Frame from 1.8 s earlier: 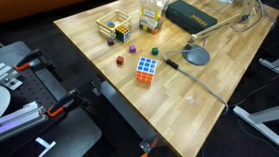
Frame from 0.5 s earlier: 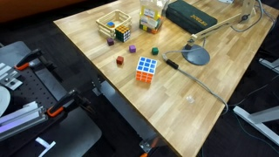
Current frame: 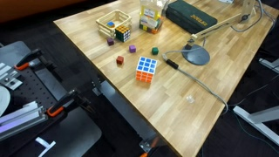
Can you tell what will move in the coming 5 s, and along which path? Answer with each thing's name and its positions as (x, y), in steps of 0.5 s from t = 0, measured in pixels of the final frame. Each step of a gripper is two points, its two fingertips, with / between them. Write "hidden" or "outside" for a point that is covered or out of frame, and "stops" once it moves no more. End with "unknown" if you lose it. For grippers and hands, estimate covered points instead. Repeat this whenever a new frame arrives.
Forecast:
gripper: outside outside (115, 22)/(99, 4) (115, 27)/(101, 8) (129, 35)/(120, 16) (130, 35)/(121, 16) (133, 53)/(130, 32) (139, 57)/(142, 38) (138, 58)/(142, 39) (144, 66)/(146, 49) (148, 70)/(150, 56)

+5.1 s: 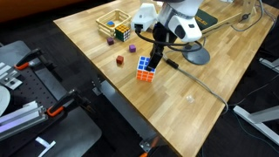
large white Rubik's cube: (146, 69) (146, 69) (147, 69) (147, 69) (146, 69) (147, 70) (155, 66) (163, 72) (164, 74) (163, 75) (161, 77)
gripper: (148, 70)/(151, 56) (149, 68)/(153, 54) (151, 72)/(155, 58) (139, 72)/(147, 59) (141, 74)/(149, 61) (143, 73)/(149, 62) (149, 71)/(158, 60) (157, 74)/(169, 63) (152, 80)/(166, 69) stops

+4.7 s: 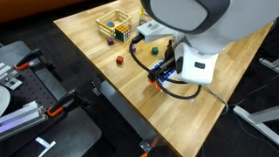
large white Rubik's cube: (162, 76) (160, 78) (158, 80) stops
gripper: (152, 80)/(166, 69) (151, 80)/(164, 70) (147, 84)/(160, 74) (147, 84)/(160, 75) (146, 83)/(162, 71) (142, 69)/(153, 55) (137, 65)/(143, 49) (137, 65)/(142, 48) (134, 67)/(138, 51) (127, 72)/(128, 58) (127, 71)/(127, 57)

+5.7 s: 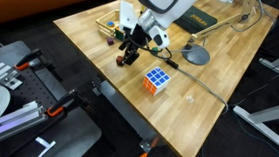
small red block: (120, 60) (120, 60) (120, 60) (120, 60) (120, 60) (120, 60) (120, 60) (120, 60) (120, 60) (116, 47) (113, 22)
gripper: (120, 65)/(120, 50) (119, 62)/(119, 47) (118, 63)/(120, 48) (118, 62)/(120, 48) (124, 58)/(128, 45) (113, 61)/(121, 49) (110, 62)/(118, 50) (113, 64)/(121, 53) (114, 62)/(118, 57) (114, 53)/(116, 49) (107, 23)/(107, 19)

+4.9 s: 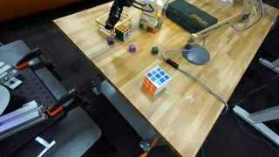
small red block: (110, 27) (120, 11) hidden hidden hidden hidden hidden hidden hidden hidden hidden
gripper: (107, 29)/(108, 25) (117, 14)/(116, 11) outside outside outside outside outside outside outside outside outside

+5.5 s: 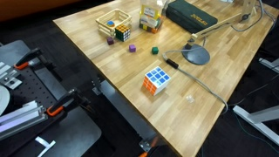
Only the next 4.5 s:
gripper: outside (125, 3)/outside (132, 25)/(131, 15) (133, 39)/(134, 29) (132, 40)/(134, 30) (133, 49)/(136, 39) (133, 51)/(137, 42) (130, 51)/(137, 44) (129, 50)/(137, 43) (129, 51)/(138, 45)

